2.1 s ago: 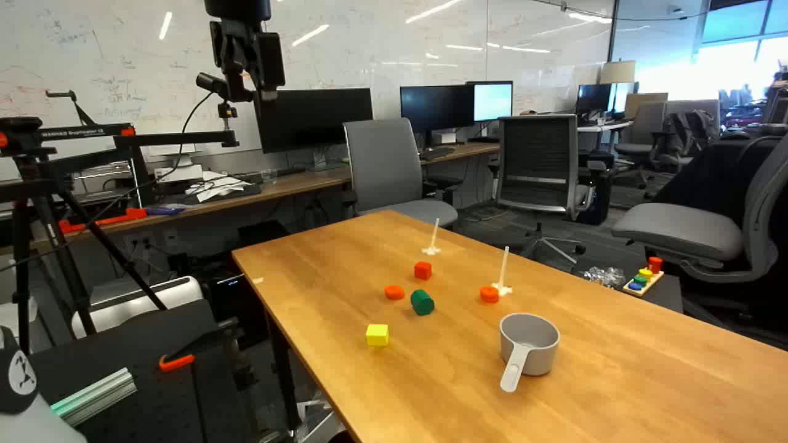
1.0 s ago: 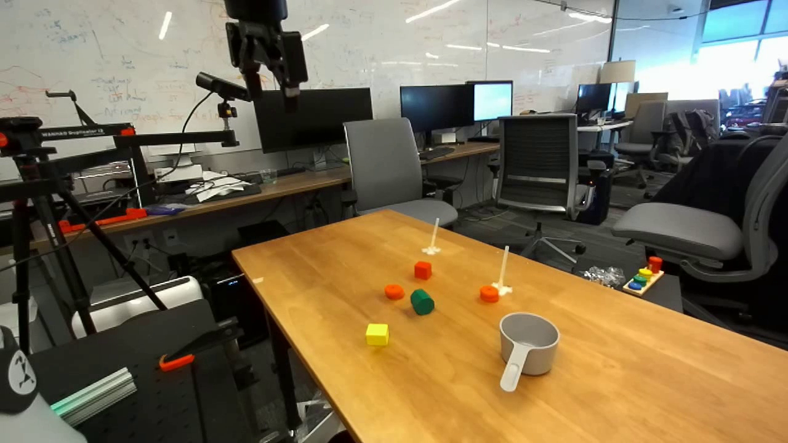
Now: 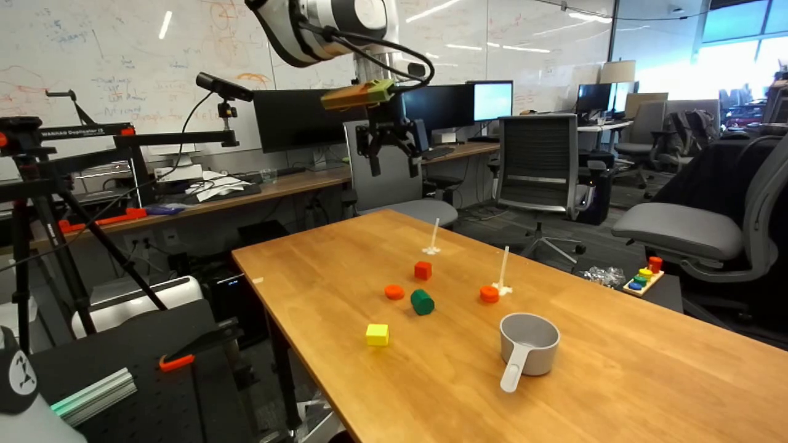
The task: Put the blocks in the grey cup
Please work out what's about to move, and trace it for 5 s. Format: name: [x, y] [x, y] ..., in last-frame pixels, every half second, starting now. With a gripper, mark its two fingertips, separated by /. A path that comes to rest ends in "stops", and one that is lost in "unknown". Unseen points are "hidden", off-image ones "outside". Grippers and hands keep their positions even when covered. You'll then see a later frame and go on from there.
red block: [422, 269] [422, 269] [422, 269] [422, 269] [422, 269] [422, 269] [422, 269] [421, 269] [426, 265] [476, 250] [506, 274]
gripper: [413, 176]/[378, 176] [424, 187]/[388, 187] [436, 210]/[402, 210] [433, 227]/[402, 225] [430, 240]/[400, 237] [429, 265]/[400, 261] [433, 269]/[405, 265] [432, 273]/[416, 270] [437, 270]/[426, 268] [489, 254]/[476, 252] [525, 279]/[510, 276]

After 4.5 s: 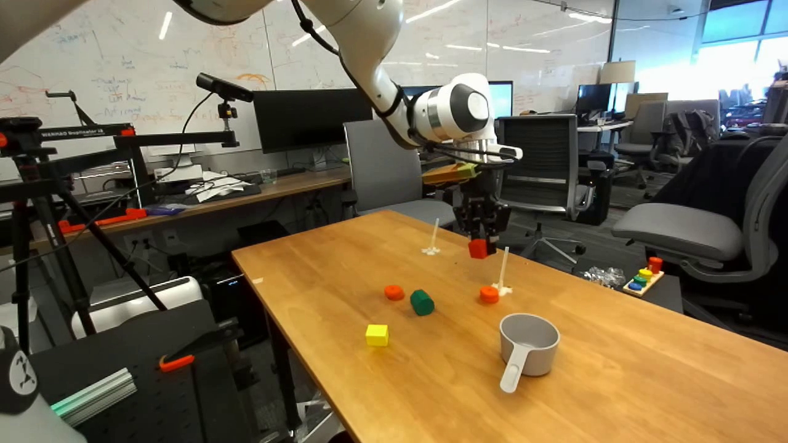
red block: [479, 249] [508, 276] [523, 302] [523, 333] [522, 345] stops
gripper: [492, 254]/[479, 252] [526, 282]/[512, 279] [542, 307]/[527, 303] [542, 294]/[508, 286] [470, 262]/[442, 257] [425, 263]/[410, 252] [421, 273]/[411, 260] [422, 280]/[411, 267] [421, 281]/[408, 270] [419, 285]/[406, 274] [423, 297]/[409, 284]

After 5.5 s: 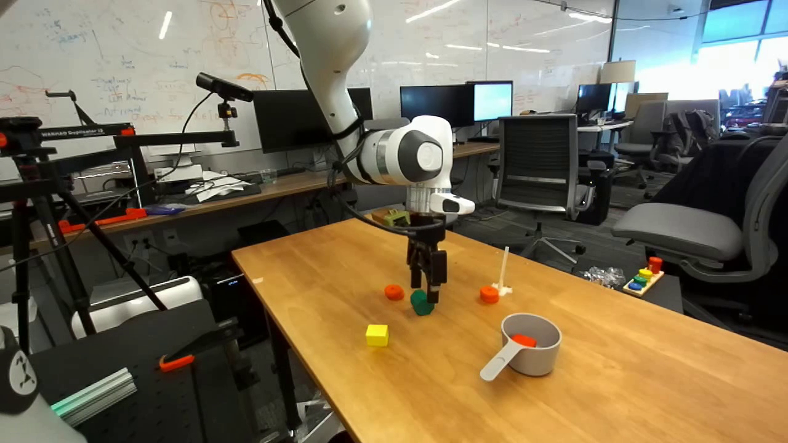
green block: [422, 302] [422, 302] [454, 298] [487, 295] [521, 292] [531, 335] stops
gripper: [432, 302]/[416, 289] [431, 312]/[419, 301] [437, 315]/[429, 307] [489, 294]/[480, 286] [531, 307]/[521, 297] [542, 332]/[529, 317] [518, 321]/[496, 300] [451, 310]/[424, 295] [433, 322]/[395, 310] [432, 328]/[382, 324] [412, 322]/[362, 323]

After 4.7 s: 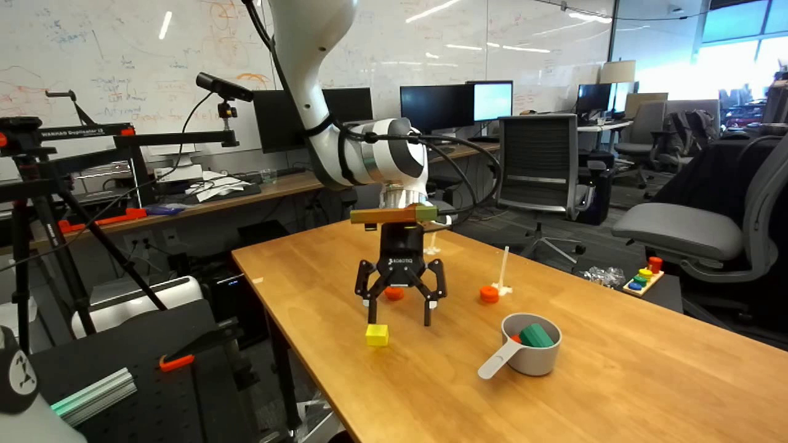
yellow block: [377, 335] [377, 335] [377, 335] [378, 334] [383, 331] [414, 312] [452, 290] [490, 280] [520, 287] [523, 315] [517, 321]
gripper: [427, 326]/[375, 324] [403, 319]/[353, 320] [396, 327]/[346, 327] [395, 340]/[351, 340] [392, 344]/[372, 344] [413, 331]/[392, 332] [466, 297]/[445, 296] [507, 288]/[486, 285] [525, 301]/[505, 296] [534, 314]/[503, 304] [533, 309]/[490, 293]

